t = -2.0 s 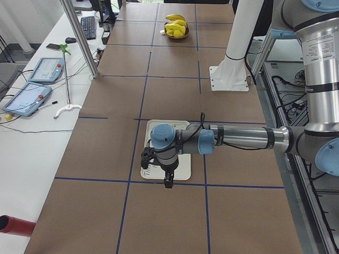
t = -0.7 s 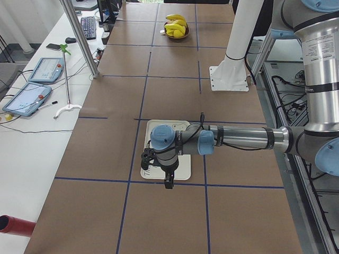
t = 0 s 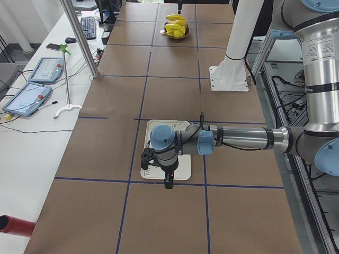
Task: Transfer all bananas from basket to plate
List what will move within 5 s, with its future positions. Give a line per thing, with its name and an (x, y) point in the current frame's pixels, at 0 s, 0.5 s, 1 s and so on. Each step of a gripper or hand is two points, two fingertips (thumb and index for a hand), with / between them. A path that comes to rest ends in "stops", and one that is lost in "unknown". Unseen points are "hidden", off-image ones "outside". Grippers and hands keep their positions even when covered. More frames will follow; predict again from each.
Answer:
yellow banana: (175, 28) (175, 28) (175, 28) (175, 28) (175, 26) (176, 24) (176, 22) (173, 28) (171, 35) (172, 42) (175, 50)
robot's left gripper: (171, 185)/(174, 167) (171, 185)/(174, 167) (171, 185)/(174, 167) (171, 185)/(174, 166) (171, 185)/(174, 166) (171, 185)/(174, 166) (171, 185)/(174, 166) (164, 177)/(168, 159) (142, 155)/(149, 140) (141, 130)/(147, 115) (149, 101)/(152, 87)
robot's right gripper: (179, 14)/(179, 10) (179, 28)/(181, 23) (180, 30)/(182, 26) (180, 31)/(182, 27) (180, 31)/(182, 28) (181, 29)/(182, 27) (181, 24)/(182, 23) (178, 27)/(178, 26) (176, 35)/(176, 34) (179, 41)/(179, 41) (182, 50)/(181, 51)

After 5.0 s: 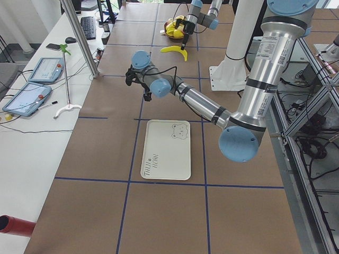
yellow banana: (175, 51) hidden hidden hidden (169, 65) (169, 65) (167, 68) (165, 79) (164, 108) (162, 138) (161, 150)
human hand on the left: outside outside (14, 10)/(11, 12) outside outside (18, 33)/(17, 36) (20, 44)/(20, 48) (19, 55)/(21, 59) (12, 65)/(13, 68) (5, 75)/(6, 77) (4, 76)/(6, 79)
human hand on the right: outside outside (46, 19)/(49, 21) (39, 18)/(42, 20) (38, 17)/(41, 19) (40, 21)/(43, 23) (29, 37)/(31, 41) (21, 48)/(23, 53) outside outside outside
robot's left gripper: (150, 100)/(153, 86) (156, 76)/(156, 62) (160, 68)/(160, 54) (165, 67)/(164, 54) (166, 67)/(165, 56) (166, 65)/(165, 61) (166, 66)/(165, 61) (160, 77)/(159, 72) (152, 107)/(150, 102) (157, 141)/(154, 137) (157, 165)/(154, 161)
robot's right gripper: (182, 50)/(181, 51) (181, 57)/(181, 59) (179, 62)/(179, 63) (177, 64)/(177, 65) (177, 64)/(177, 65) (177, 64)/(177, 65) (177, 62)/(177, 65) (177, 59)/(177, 61) (172, 51)/(174, 48) (172, 41)/(173, 36) (173, 39)/(173, 33)

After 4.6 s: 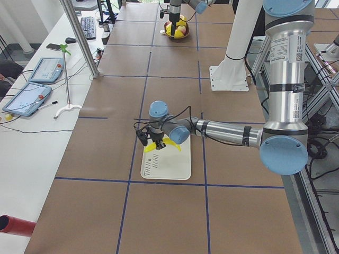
yellow banana: (162, 144) (161, 152) (161, 160) (160, 166) stops
human hand on the left: (3, 77)/(4, 79) (5, 76)/(6, 79) (6, 75)/(8, 78) (8, 73)/(11, 76) (13, 68)/(16, 71) (18, 63)/(21, 65) (23, 58)/(26, 61) stops
robot's left gripper: (158, 148)/(155, 144) (157, 167)/(154, 162) (155, 171)/(152, 165) (153, 162)/(148, 147) (147, 143)/(143, 128) stops
robot's right gripper: (172, 40)/(173, 35) (173, 39)/(173, 33) (173, 39)/(173, 33) (173, 35)/(174, 30) (177, 26)/(175, 20) (180, 22)/(177, 15) (181, 24)/(177, 18) (180, 25)/(178, 21) stops

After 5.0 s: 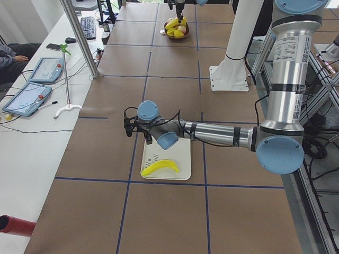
yellow banana: (176, 23) (174, 21) (173, 20) (174, 32) (174, 44) (175, 52) (175, 58) (175, 63) (176, 64) (176, 64) (174, 72)
human hand on the left: (24, 57)/(28, 59) outside outside outside outside outside outside (28, 31)/(32, 36) (27, 30)/(32, 35) stops
human hand on the right: outside outside outside outside (63, 16)/(67, 14) (55, 19)/(59, 17) (42, 24)/(45, 23) (29, 29)/(32, 29) stops
robot's left gripper: (148, 141)/(144, 126) (148, 139)/(145, 123) (146, 126)/(145, 111) (147, 107)/(146, 93) (150, 85)/(148, 71) (157, 69)/(153, 55) (166, 64)/(163, 51) (170, 65)/(166, 53) (170, 65)/(167, 56) (169, 64)/(168, 60) (168, 66)/(167, 62)
robot's right gripper: (179, 23)/(178, 21) (178, 16)/(177, 14) (176, 20)/(175, 18) (175, 31)/(175, 30) (177, 43)/(177, 43) (182, 55)/(181, 56) (182, 61)/(182, 62) (182, 63)/(181, 64) (181, 63)/(181, 64) (181, 62)/(180, 63) (181, 59)/(180, 61)

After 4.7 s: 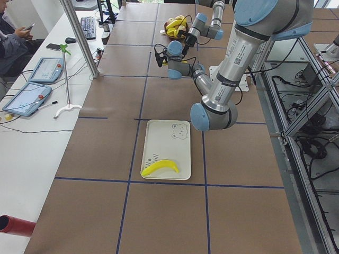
yellow banana: (176, 65) (172, 79) (168, 93) (164, 107) (162, 124) (160, 141) (158, 156) stops
human hand on the left: (26, 29)/(31, 33) (27, 29)/(31, 33) (27, 29)/(31, 33) (27, 29)/(31, 32) (27, 30)/(32, 33) (28, 31)/(32, 34) (29, 33)/(33, 36) (33, 42)/(36, 45) (26, 31)/(29, 32) (18, 20)/(21, 19) (11, 10)/(13, 5)
human hand on the right: (28, 29)/(31, 30) (27, 28)/(31, 29) (27, 28)/(30, 29) (27, 28)/(30, 29) (29, 26)/(32, 28) (30, 24)/(34, 27) (36, 22)/(40, 24) (63, 17)/(67, 15) (47, 14)/(50, 10) (31, 10)/(33, 6) (15, 7)/(16, 1)
robot's left gripper: (169, 65)/(167, 61) (165, 70)/(164, 66) (158, 86)/(156, 82) (157, 112)/(154, 108) (153, 135)/(150, 132) (151, 151)/(148, 147) (148, 160)/(144, 151) (149, 147)/(144, 134) (149, 134)/(145, 120) (151, 131)/(147, 118) (151, 130)/(147, 117)
robot's right gripper: (180, 61)/(180, 62) (181, 57)/(180, 60) (180, 54)/(180, 53) (177, 49)/(178, 44) (176, 45)/(177, 40) (176, 45)/(177, 40) (176, 45)/(177, 39) (178, 41)/(178, 35) (178, 30)/(177, 24) (179, 21)/(176, 14) (178, 18)/(176, 13)

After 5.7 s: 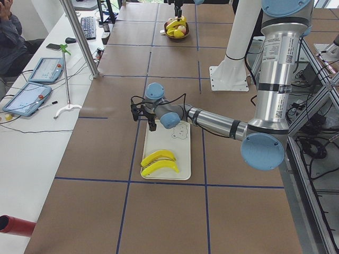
yellow banana: (176, 23) (176, 23) (176, 23) (176, 21) (175, 17) (174, 14) (171, 21) (171, 32) (174, 44) (175, 50) (174, 54)
robot's left gripper: (151, 130)/(147, 116) (151, 130)/(147, 116) (151, 130)/(147, 116) (151, 130)/(148, 116) (151, 129)/(148, 116) (151, 127)/(149, 113) (150, 111)/(148, 98) (151, 88)/(149, 75) (156, 72)/(153, 58) (164, 63)/(160, 50) (169, 61)/(164, 49)
robot's right gripper: (178, 22)/(176, 17) (179, 24)/(177, 19) (181, 26)/(179, 22) (180, 25)/(179, 23) (180, 21)/(179, 19) (179, 15)/(178, 13) (175, 22)/(175, 21) (175, 36)/(175, 35) (179, 47)/(179, 46) (179, 55)/(179, 55) (179, 58)/(179, 57)

